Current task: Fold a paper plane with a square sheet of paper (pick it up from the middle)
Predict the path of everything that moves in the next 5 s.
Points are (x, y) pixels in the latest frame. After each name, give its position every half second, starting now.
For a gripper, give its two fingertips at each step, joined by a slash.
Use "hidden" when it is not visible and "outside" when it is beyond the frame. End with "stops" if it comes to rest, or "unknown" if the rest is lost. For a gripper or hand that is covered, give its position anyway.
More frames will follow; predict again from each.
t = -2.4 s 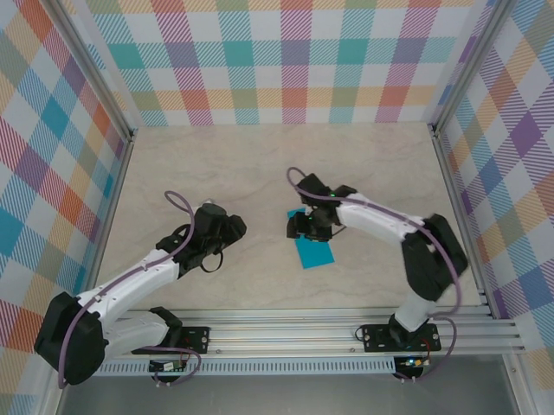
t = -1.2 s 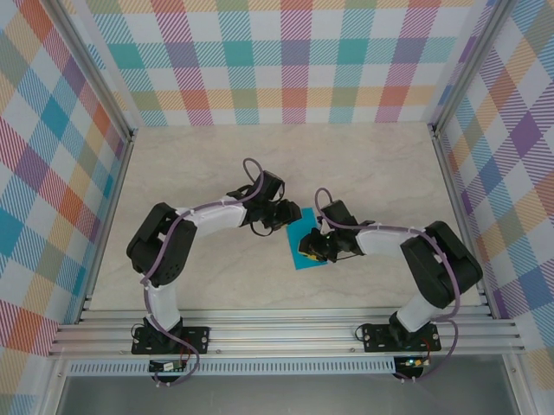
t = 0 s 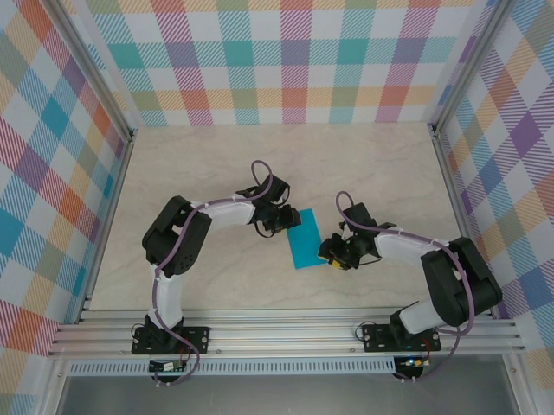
robot's left gripper: (289, 227)/(298, 224) (290, 227)/(298, 224) (291, 227)/(299, 225) (292, 227)/(300, 225) (291, 228)/(300, 225) (292, 228)/(300, 225) (295, 226)/(304, 225) (290, 228)/(304, 230) (309, 255)/(323, 266) (309, 250)/(319, 259) (313, 252)/(313, 252)
robot's right gripper: (319, 256)/(328, 262) (317, 252)/(325, 258) (313, 237)/(321, 242) (314, 242)/(320, 246) (316, 242)/(323, 247) (314, 243)/(321, 249) (316, 242)/(319, 245) stops

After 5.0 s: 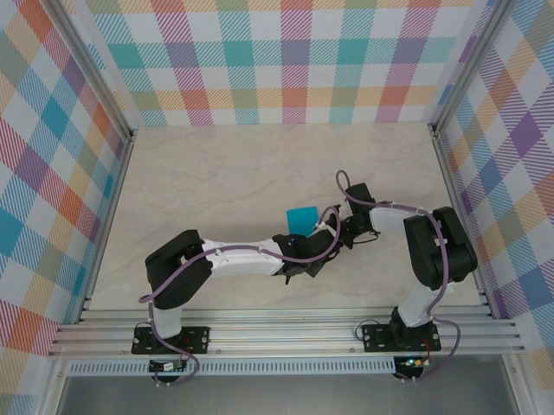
robot's left gripper: (313, 252)/(313, 252) (306, 253)/(306, 253) (307, 259)/(307, 259) (306, 257)/(306, 257) (302, 254)/(302, 254) (296, 251)/(296, 251) stops
robot's right gripper: (316, 239)/(319, 242) (323, 228)/(327, 231) (313, 222)/(315, 224) (309, 230)/(311, 232) stops

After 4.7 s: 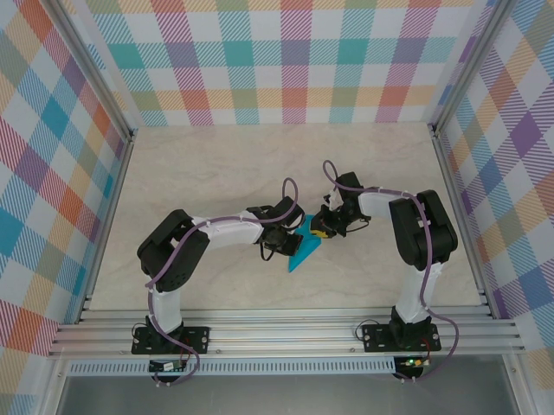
robot's right gripper: (310, 232)/(313, 233) (310, 232)/(313, 233) (310, 232)/(313, 233) (310, 231)/(313, 233) (319, 214)/(327, 218) (322, 245)/(322, 245) (294, 261)/(294, 261) (290, 265)/(290, 265) (290, 267)/(290, 267) (290, 265)/(290, 265) (290, 270)/(290, 270)

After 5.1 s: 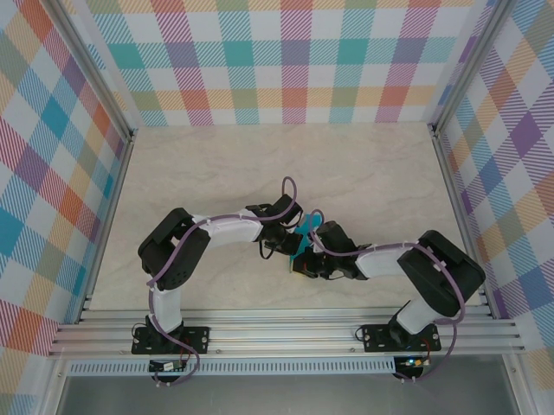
robot's right gripper: (291, 269)/(292, 269) (295, 260)/(295, 261) (297, 258)/(298, 258) (302, 253)/(303, 254) (307, 252)/(308, 253) (309, 248)/(309, 249) (312, 238)/(313, 239) (314, 241)/(315, 242) (317, 236)/(317, 237) (318, 238)/(319, 238) (313, 239)/(314, 240)

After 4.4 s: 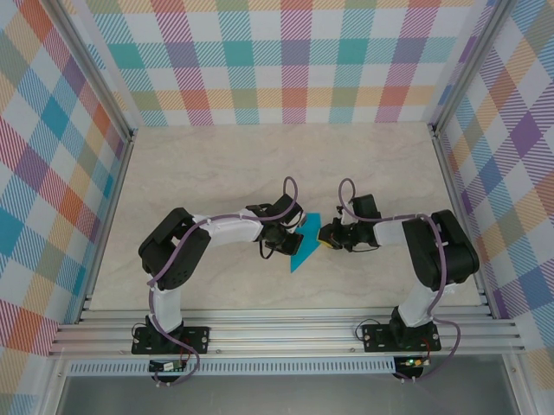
robot's left gripper: (294, 250)/(294, 250) (294, 250)/(294, 250) (292, 249)/(297, 250) (301, 241)/(304, 241) (306, 259)/(308, 258) (294, 271)/(296, 271) (292, 265)/(294, 265) (297, 258)/(299, 258) (297, 258)/(298, 258) (297, 258)/(297, 258) (292, 260)/(292, 260)

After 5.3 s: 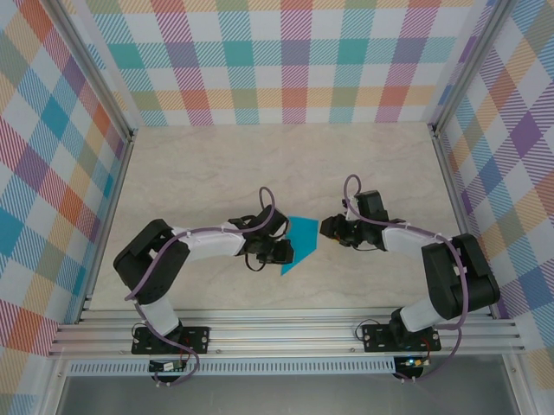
robot's left gripper: (287, 259)/(290, 259) (289, 248)/(291, 248) (285, 248)/(287, 248) (285, 248)/(287, 248) (285, 248)/(287, 248) (285, 248)/(287, 248) (284, 248)/(286, 248) (284, 248)/(286, 248) (282, 247)/(287, 247) (280, 243)/(291, 243) (285, 257)/(299, 260)
robot's right gripper: (319, 231)/(326, 234) (314, 238)/(323, 244) (310, 242)/(319, 248) (308, 239)/(316, 246) (307, 238)/(315, 245) (307, 234)/(314, 243) (309, 238)/(316, 248) (306, 234)/(313, 244) (301, 228)/(308, 237) (300, 227)/(307, 233) (300, 227)/(306, 233)

